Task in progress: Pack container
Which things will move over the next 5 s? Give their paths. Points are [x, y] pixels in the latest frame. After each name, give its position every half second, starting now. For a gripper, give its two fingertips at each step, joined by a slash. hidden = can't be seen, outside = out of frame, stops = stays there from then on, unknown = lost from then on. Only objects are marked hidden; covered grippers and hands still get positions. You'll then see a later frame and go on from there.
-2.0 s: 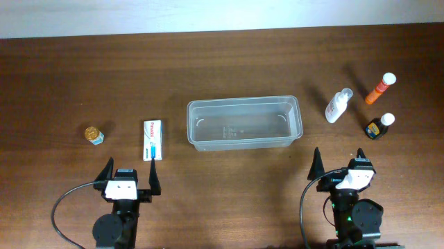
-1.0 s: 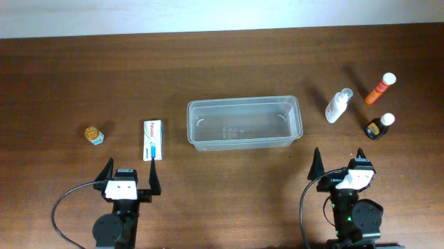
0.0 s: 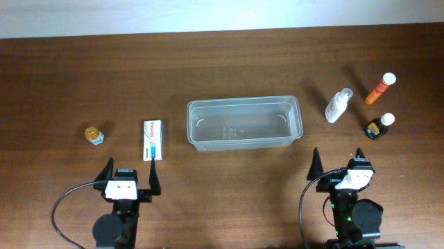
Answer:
robot's right gripper: [317, 150]/[353, 151] [301, 153]/[337, 141] [335, 136]/[381, 131] [334, 108]/[377, 104] [327, 114]/[364, 112] [327, 98]/[358, 100] [326, 102]/[355, 104] [330, 100]/[352, 101] [334, 98]/[350, 99] [337, 97]/[348, 98] [339, 97]/[345, 97]

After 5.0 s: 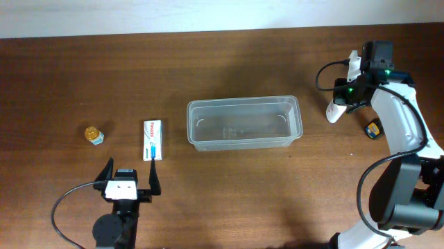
white bottle with clear cap: [339, 106] [336, 107] [345, 93] [319, 96] [293, 103] [289, 108] [288, 110] [287, 112] stops
robot's right gripper: [339, 97]/[345, 97] [337, 98]/[343, 99] [347, 83]/[354, 84] [308, 83]/[315, 82] [287, 92]/[295, 90] [288, 97]/[295, 96] [286, 104]/[293, 103] [284, 108]/[291, 107] [282, 108]/[292, 108] [280, 86]/[308, 85] [367, 76]/[407, 86]

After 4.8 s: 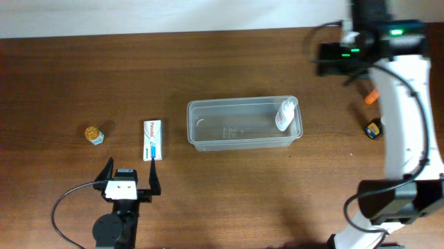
robot's right gripper: [320, 67]/[359, 69] [391, 93]/[429, 109] [375, 116]/[410, 131] [369, 115]/[403, 121] [362, 125]/[395, 128] [363, 119]/[395, 121] [368, 121]/[389, 122] [372, 121]/[389, 123] [372, 121]/[384, 122] stops

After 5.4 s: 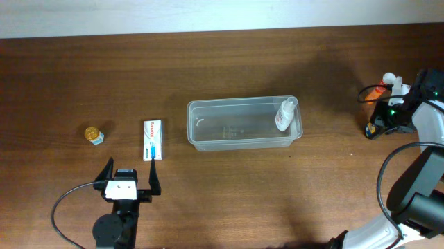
dark bottle with white cap: [379, 127] [379, 126] [379, 126] [377, 126] [377, 103] [325, 86] [293, 92] [270, 102] [270, 106] [271, 111] [270, 116]
robot's right gripper: [371, 120]/[384, 123] [373, 122]/[383, 124] [374, 122]/[382, 124] [373, 122]/[380, 124] [377, 99]/[383, 102] [327, 77]/[334, 77] [282, 83]/[290, 82] [266, 93]/[274, 93] [268, 104]/[276, 104] [266, 102]/[274, 102] [266, 109]/[273, 109]

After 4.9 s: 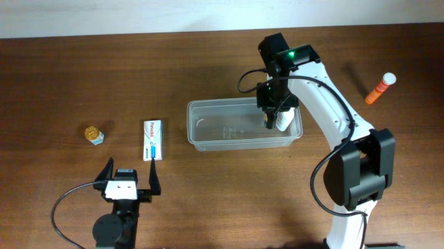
robot's right gripper: [266, 110]/[273, 110] [265, 112]/[272, 112] [264, 111]/[271, 111] [265, 113]/[272, 113] [265, 113]/[272, 113] [262, 113]/[275, 113] [261, 108]/[276, 108] [263, 77]/[284, 76] [359, 54]/[401, 63] [375, 70]/[411, 83] [378, 68]/[411, 80]

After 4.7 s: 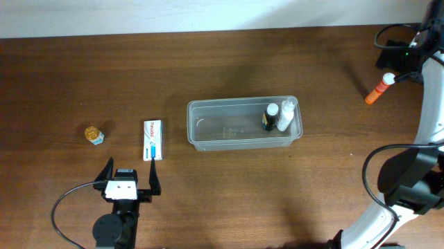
orange tube with white cap: [380, 89] [380, 89] [380, 89] [380, 89] [380, 89] [380, 89] [380, 89] [379, 90] [379, 90] [388, 80] [354, 91]
robot's right gripper: [383, 64]/[419, 78] [372, 75]/[402, 85] [375, 76]/[396, 83] [373, 80]/[390, 86] [374, 79]/[389, 84] [376, 79]/[388, 83] [377, 80]/[386, 84] [378, 83]/[384, 85] [377, 83]/[383, 85] [389, 69]/[396, 72] [388, 64]/[396, 67]

